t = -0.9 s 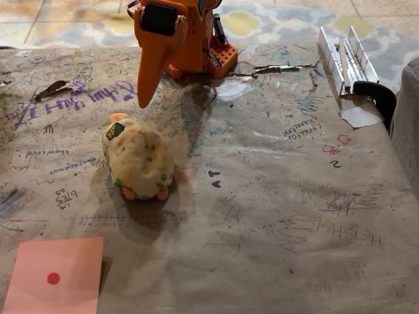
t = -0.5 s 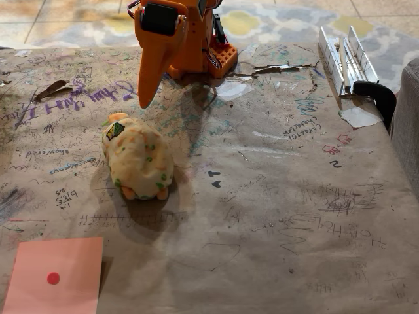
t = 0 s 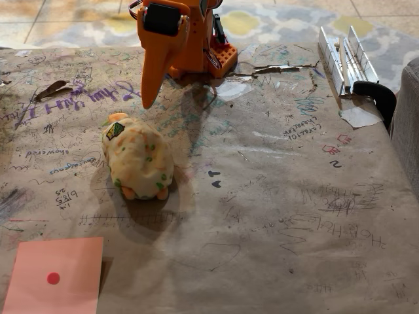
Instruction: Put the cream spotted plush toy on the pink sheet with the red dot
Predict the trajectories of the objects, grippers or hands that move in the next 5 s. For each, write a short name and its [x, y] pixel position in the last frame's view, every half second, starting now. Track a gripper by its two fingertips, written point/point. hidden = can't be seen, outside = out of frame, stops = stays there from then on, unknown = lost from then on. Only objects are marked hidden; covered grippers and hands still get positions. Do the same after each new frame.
cream spotted plush toy: [138, 158] [138, 158] [138, 158] [137, 160] [130, 152] [123, 105] hidden hidden [96, 241] [98, 241] [102, 240]
gripper: [150, 102]/[150, 102] [165, 104]/[176, 99] [123, 120]/[165, 131] [89, 148]/[131, 163] [113, 161]/[116, 162] [115, 56]/[116, 56] outside outside outside outside outside

